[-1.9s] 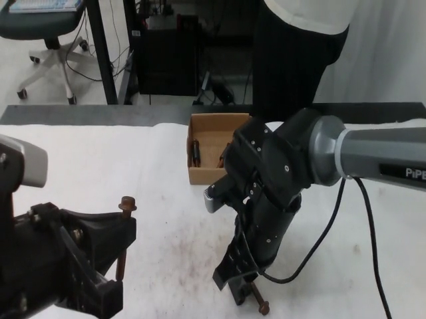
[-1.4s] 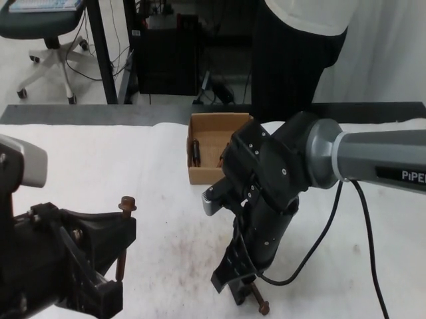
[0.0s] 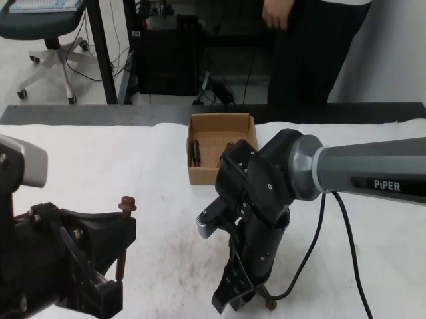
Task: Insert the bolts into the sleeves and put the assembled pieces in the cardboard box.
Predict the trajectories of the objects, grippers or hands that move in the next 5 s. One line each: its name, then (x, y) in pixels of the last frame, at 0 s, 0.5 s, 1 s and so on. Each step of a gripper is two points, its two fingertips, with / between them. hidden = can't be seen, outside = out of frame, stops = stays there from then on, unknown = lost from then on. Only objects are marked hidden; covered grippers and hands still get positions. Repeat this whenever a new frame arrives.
rusty flanged bolt: (124, 238) (154, 179) (183, 121) (212, 62) (228, 43) (221, 49) (208, 53) (207, 64) stops
black cylindrical sleeve: (238, 293) (231, 240) (224, 188) (216, 135) (219, 133) (220, 129) stops
left gripper: (133, 231)/(129, 220) (162, 173)/(155, 160) (190, 114)/(181, 101) (218, 56)/(208, 41) (234, 32)/(223, 18) (227, 41)/(217, 27) (215, 48)/(205, 34) (215, 59)/(205, 46) stops
right gripper: (236, 306)/(248, 298) (227, 253)/(237, 241) (219, 200)/(226, 185) (210, 146)/(216, 128) (214, 146)/(221, 128) (214, 142)/(222, 124) stops

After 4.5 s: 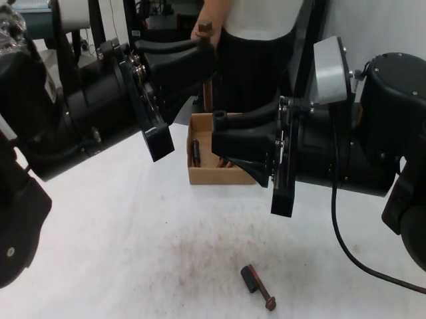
rusty flanged bolt: (207, 66) (208, 64) (209, 60) (209, 60) (214, 64) (223, 71) (221, 70) (219, 72) (219, 77) (221, 93) (222, 110)
black cylindrical sleeve: (220, 128) (220, 129) (220, 130) (220, 131) (220, 133) (220, 138) (220, 130) stops
left gripper: (214, 61)/(204, 48) (215, 58)/(206, 45) (215, 55)/(206, 43) (215, 55)/(206, 42) (220, 59)/(211, 47) (230, 66)/(220, 54) (228, 65)/(218, 53) (226, 67)/(217, 54) (226, 71)/(216, 58) (228, 87)/(219, 75) (230, 107)/(219, 92)
right gripper: (214, 142)/(222, 124) (214, 142)/(222, 125) (214, 144)/(222, 126) (214, 145)/(222, 127) (214, 147)/(222, 129) (214, 152)/(222, 134) (214, 144)/(222, 126) (214, 145)/(222, 128) (215, 143)/(222, 125) stops

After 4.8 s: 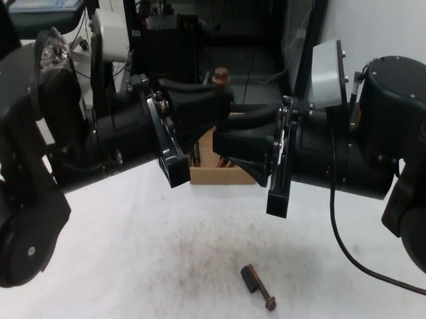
rusty flanged bolt: (222, 109) (222, 111) (222, 125) (223, 134) (230, 115) (231, 94) (215, 111) (210, 138) (206, 155) stops
black cylindrical sleeve: (221, 128) (221, 130) (221, 129) (222, 127) (230, 110) (231, 90) (215, 107) (210, 136) (206, 154) stops
left gripper: (230, 104)/(220, 92) (232, 111)/(217, 93) (230, 111)/(214, 93) (207, 52)/(192, 37) (160, 58)/(144, 53) (129, 156)/(111, 146) (129, 175)/(113, 166) (129, 175)/(113, 167) (133, 175)/(116, 167) (143, 175)/(122, 167) (176, 205)/(156, 195)
right gripper: (216, 141)/(223, 124) (215, 143)/(223, 126) (215, 141)/(223, 123) (216, 138)/(223, 121) (223, 117)/(231, 103) (225, 94)/(233, 85) (211, 101)/(222, 95) (210, 114)/(224, 108) (221, 142)/(236, 136) (249, 194)/(263, 187) (285, 213)/(297, 203)

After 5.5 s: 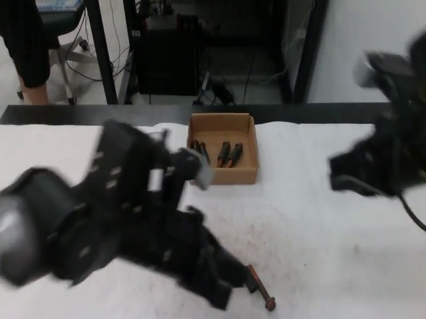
rusty flanged bolt: (262, 288) (262, 288) (262, 288) hidden hidden hidden hidden (233, 213) (196, 225) (187, 244) (186, 245)
black cylindrical sleeve: (250, 279) hidden hidden hidden hidden (225, 306) (214, 314) (207, 318) stops
left gripper: (244, 278)/(234, 266) (263, 287)/(268, 271) (255, 305)/(257, 288) (258, 309)/(262, 294) (260, 313)/(267, 300) (263, 305)/(270, 294) (265, 249)/(264, 240) (249, 213)/(243, 206) (212, 215)/(205, 210) (207, 239)/(199, 231) (208, 237)/(193, 223)
right gripper: (334, 181)/(343, 169) (366, 213)/(371, 204) (359, 202)/(361, 193) (358, 202)/(360, 193) (357, 203)/(360, 193) (356, 203)/(359, 193) (356, 203)/(359, 193) (356, 203)/(359, 193) (356, 201)/(359, 192) (355, 196)/(358, 187) (355, 195)/(358, 186)

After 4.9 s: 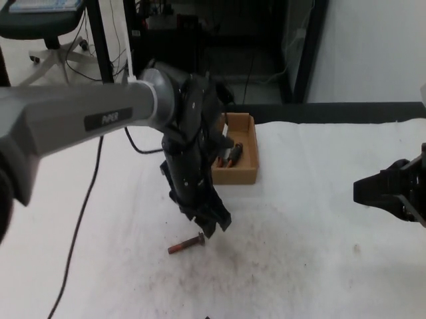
rusty flanged bolt: (186, 245) (186, 245) (186, 245) (187, 244) (188, 244) (190, 234) (199, 187) (158, 198) (120, 219) stops
left gripper: (210, 235)/(195, 220) (199, 248)/(186, 236) (195, 249)/(186, 237) (194, 249)/(187, 238) (194, 247)/(189, 239) (196, 236)/(191, 229) (206, 185)/(200, 179) (167, 197)/(160, 190) (130, 213)/(124, 205) stops
right gripper: (355, 196)/(358, 187) (355, 192)/(358, 183) (355, 188)/(358, 179) (355, 187)/(357, 177) (355, 187)/(357, 177) (351, 189)/(354, 179) (334, 199)/(336, 189) (283, 235)/(290, 227) (243, 267)/(254, 260) (218, 303)/(233, 295) (212, 317)/(228, 313)

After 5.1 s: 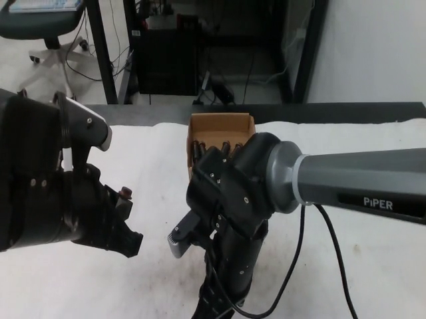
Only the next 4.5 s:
rusty flanged bolt: (117, 219) (117, 219) (117, 219) (117, 219) (125, 202) (165, 113) (190, 77) (203, 61) (213, 45) (215, 16)
black cylindrical sleeve: hidden hidden hidden hidden hidden hidden (216, 126) (216, 106) (216, 87) (215, 92)
left gripper: (128, 211)/(121, 203) (128, 211)/(121, 203) (128, 211)/(121, 203) (128, 211)/(121, 203) (135, 193)/(128, 185) (172, 104)/(163, 95) (194, 68)/(185, 61) (208, 53)/(200, 46) (219, 37)/(212, 30) (220, 9)/(211, 5)
right gripper: (212, 318)/(228, 316) outside outside outside outside (202, 198)/(210, 190) (211, 144)/(217, 135) (213, 111)/(219, 101) (213, 92)/(219, 81) (212, 97)/(217, 87)

